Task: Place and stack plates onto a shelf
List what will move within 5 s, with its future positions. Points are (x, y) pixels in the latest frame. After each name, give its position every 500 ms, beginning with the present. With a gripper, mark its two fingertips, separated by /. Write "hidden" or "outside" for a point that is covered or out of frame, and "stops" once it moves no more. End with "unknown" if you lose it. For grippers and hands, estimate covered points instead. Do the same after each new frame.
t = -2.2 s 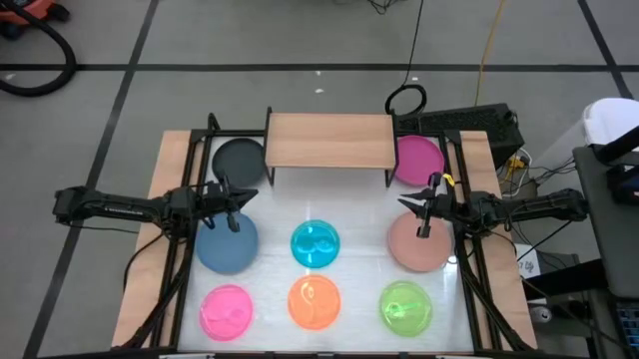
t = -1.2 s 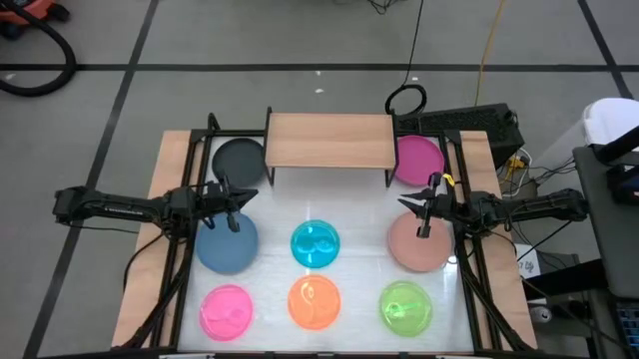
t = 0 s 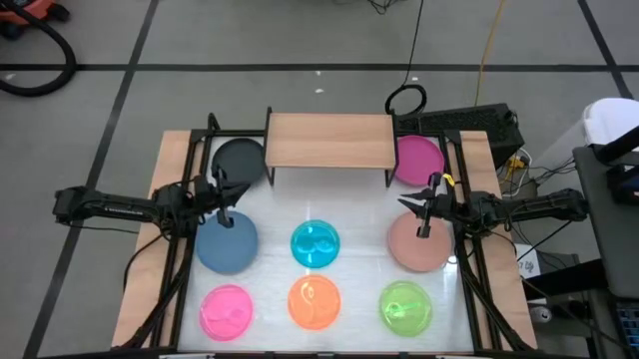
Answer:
robot's left gripper: (252, 184)/(252, 184) (250, 170)/(250, 170) (240, 176)/(240, 177) (248, 183)/(252, 188) (248, 186)/(252, 191) (240, 191)/(244, 195) (242, 187)/(244, 192) (239, 184)/(241, 188) (245, 193)/(245, 194) (247, 184)/(248, 185) (237, 177)/(243, 186)

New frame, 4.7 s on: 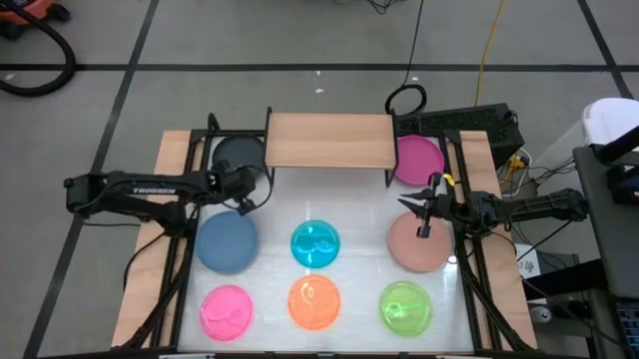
dark grey plate: (240, 159) (238, 159) (234, 159) (226, 149) (237, 124) (265, 107) (276, 116) (288, 126) (295, 134) stops
robot's left gripper: (243, 181)/(246, 186) (236, 178)/(243, 187) (239, 182)/(241, 184) (239, 179)/(240, 180) (240, 142)/(241, 143) (288, 140)/(289, 141) (299, 161)/(299, 162) (294, 160)/(294, 161) (294, 160)/(295, 161) (296, 157)/(297, 162) (299, 158)/(300, 163)

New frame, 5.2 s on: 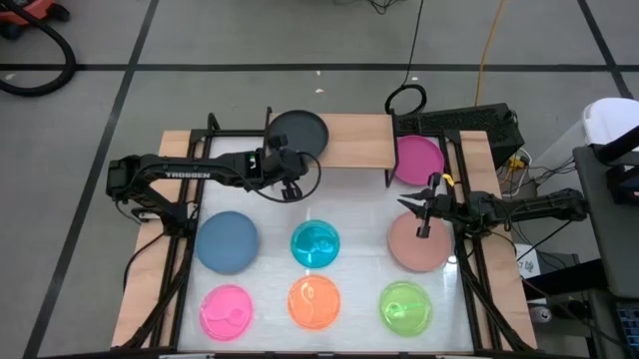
robot's left gripper: (300, 158)/(302, 163) (305, 158)/(306, 165) (314, 156)/(317, 167) (304, 157)/(308, 169) (295, 184)/(298, 196) (300, 189)/(303, 201) (302, 192)/(305, 204) (305, 193)/(309, 203) (305, 190)/(308, 200) (305, 189)/(308, 200) (305, 194)/(308, 206)
robot's right gripper: (398, 201)/(399, 197) (398, 201)/(399, 197) (398, 201)/(399, 197) (398, 201)/(399, 197) (398, 201)/(399, 197) (399, 200)/(400, 196) (411, 189)/(412, 186) (398, 188)/(399, 185) (390, 189)/(392, 186) (392, 180)/(393, 176) (404, 191)/(407, 183)

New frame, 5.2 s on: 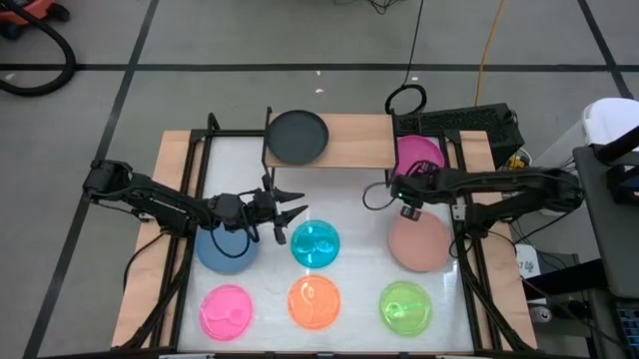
magenta plate: (415, 161) (417, 160) (418, 160) (418, 160) (418, 160) (418, 160) (419, 158) (422, 152) (423, 128) (382, 99) (305, 99)
robot's left gripper: (305, 195)/(308, 206) (305, 195)/(308, 206) (305, 195)/(308, 206) (305, 195)/(308, 206) (305, 195)/(308, 206) (305, 195)/(308, 206) (305, 196)/(308, 207) (305, 196)/(308, 207) (303, 191)/(307, 202) (272, 186)/(278, 197) (265, 183)/(272, 194)
robot's right gripper: (407, 191)/(411, 182) (401, 182)/(406, 173) (397, 184)/(402, 175) (389, 184)/(393, 175) (388, 185)/(392, 176) (404, 182)/(410, 173) (410, 185)/(415, 177) (411, 179)/(411, 179) (412, 150)/(412, 150) (368, 126)/(368, 126) (306, 129)/(306, 129)

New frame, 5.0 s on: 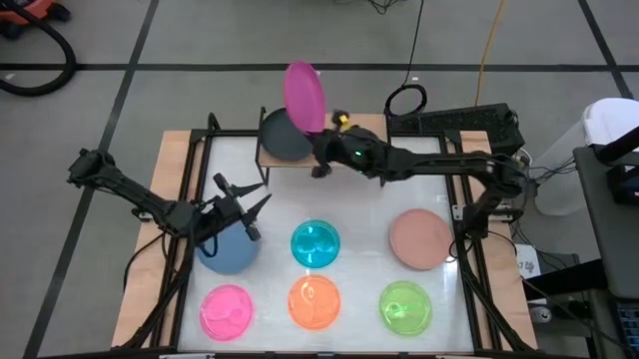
magenta plate: (305, 99) (304, 111) (302, 122) (296, 127) (292, 130) stops
robot's left gripper: (265, 183)/(272, 194) (250, 181)/(258, 191) (250, 181)/(259, 191) (250, 181)/(259, 191) (250, 181)/(259, 191) (251, 181)/(259, 192) (263, 198)/(268, 210) (272, 210)/(275, 223) (285, 219)/(289, 232) (286, 221)/(289, 234) (261, 254)/(265, 264)
robot's right gripper: (306, 129)/(306, 129) (291, 136)/(291, 135) (290, 143)/(291, 140) (284, 156)/(284, 156) (285, 154)/(285, 150) (287, 167)/(287, 160) (337, 216)/(336, 209) (380, 235)/(381, 229) (390, 256)/(391, 251) (387, 260)/(389, 254) (371, 261)/(372, 255)

